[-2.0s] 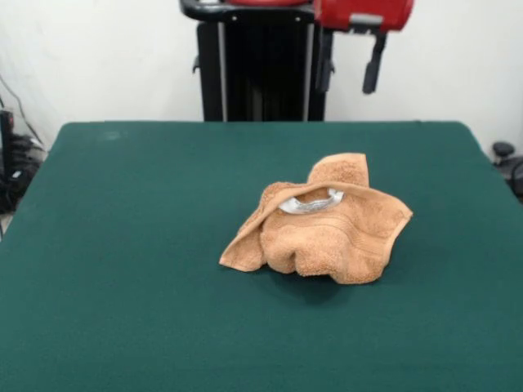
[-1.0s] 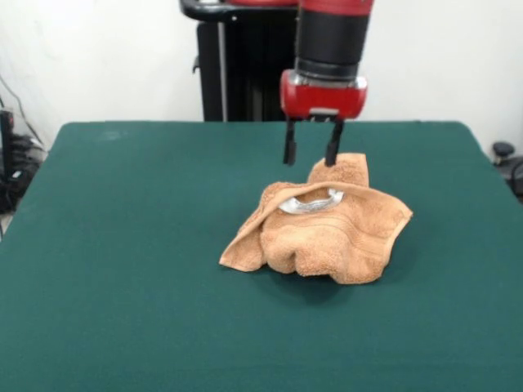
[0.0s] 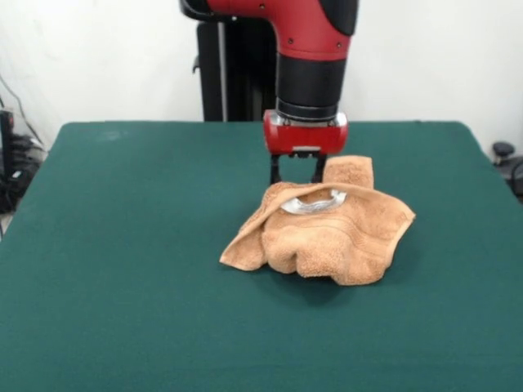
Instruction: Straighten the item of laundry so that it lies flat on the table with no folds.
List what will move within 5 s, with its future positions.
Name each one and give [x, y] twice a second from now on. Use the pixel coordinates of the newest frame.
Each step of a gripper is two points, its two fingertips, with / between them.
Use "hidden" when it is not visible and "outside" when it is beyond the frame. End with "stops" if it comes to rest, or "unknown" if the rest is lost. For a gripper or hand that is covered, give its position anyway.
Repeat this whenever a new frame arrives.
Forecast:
gripper: [310, 196]/[281, 195] [313, 203]/[283, 203] [310, 199]/[279, 198] [312, 194]/[279, 193] [332, 203]/[298, 202] [334, 203]/[300, 202] [336, 190]/[300, 188] [345, 172]/[308, 170] [360, 170]/[324, 169] [358, 170]/[321, 168] [347, 172]/[311, 170]

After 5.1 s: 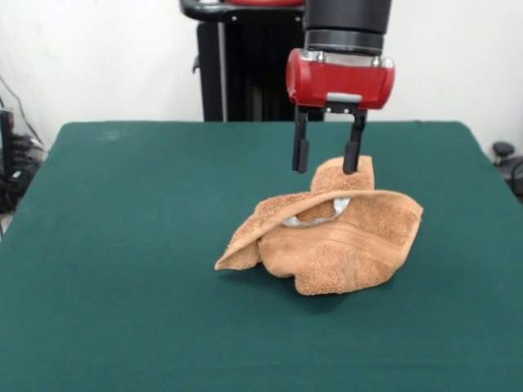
gripper: [347, 172]/[310, 170] [334, 184]/[298, 182] [316, 206]/[282, 204] [316, 217]/[284, 216] [317, 216]/[285, 216] [324, 215]/[292, 215] [330, 205]/[297, 204] [320, 192]/[313, 192] [318, 192]/[318, 192] [322, 191]/[322, 191] [329, 190]/[329, 190]

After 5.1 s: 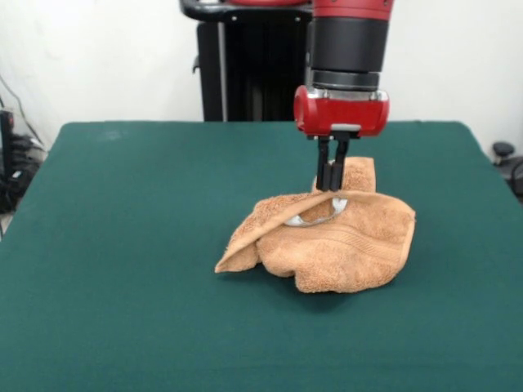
orange towel: [326, 232] [326, 232] [326, 232] [326, 232] [324, 234] [325, 238] [325, 243] [325, 250] [326, 270] [326, 289] [327, 303]
gripper: [330, 190]/[330, 190] [331, 173]/[331, 173] [330, 163]/[330, 163] [330, 183]/[330, 183] [328, 198]/[328, 198] [328, 207]/[328, 207] [329, 215]/[329, 215] [329, 222]/[329, 222] [330, 241]/[330, 241] [329, 258]/[329, 258] [330, 277]/[330, 277]

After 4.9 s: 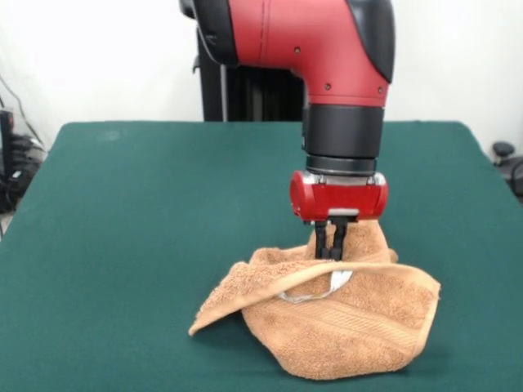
orange towel: [327, 303] [327, 304] [331, 293] [339, 278] [343, 273] stops
gripper: [330, 276]/[330, 276] [337, 281]/[337, 281] [356, 269]/[356, 269] [353, 231]/[353, 231] [354, 219]/[354, 219] [351, 205]/[351, 205] [354, 196]/[354, 196] [361, 152]/[361, 152] [351, 128]/[351, 128] [323, 153]/[323, 153] [311, 178]/[311, 178]

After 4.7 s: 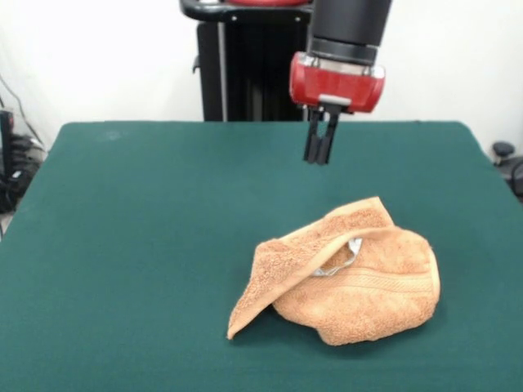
gripper: [317, 162]/[317, 162] [311, 187]/[311, 187] [313, 209]/[313, 209] [313, 223]/[313, 223] [316, 230]/[316, 230] [332, 239]/[332, 239] [373, 254]/[373, 254] [367, 259]/[367, 259] [369, 270]/[369, 270] [371, 273]/[371, 273] [375, 270]/[375, 270]

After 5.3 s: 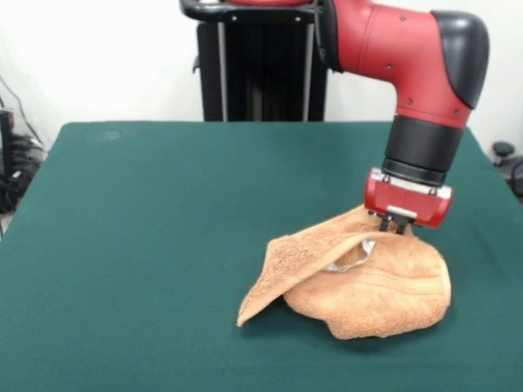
orange towel: [355, 271] [369, 263] [372, 260] [376, 257] [377, 259] [378, 261] [378, 294] [379, 300] stops
gripper: [382, 265]/[382, 265] [393, 254]/[393, 254] [396, 250]/[396, 250] [400, 245]/[400, 245] [404, 242]/[404, 242] [381, 266]/[381, 266] [347, 338]/[347, 338] [348, 367]/[348, 367] [372, 353]/[372, 353] [441, 270]/[441, 270] [428, 245]/[428, 245]

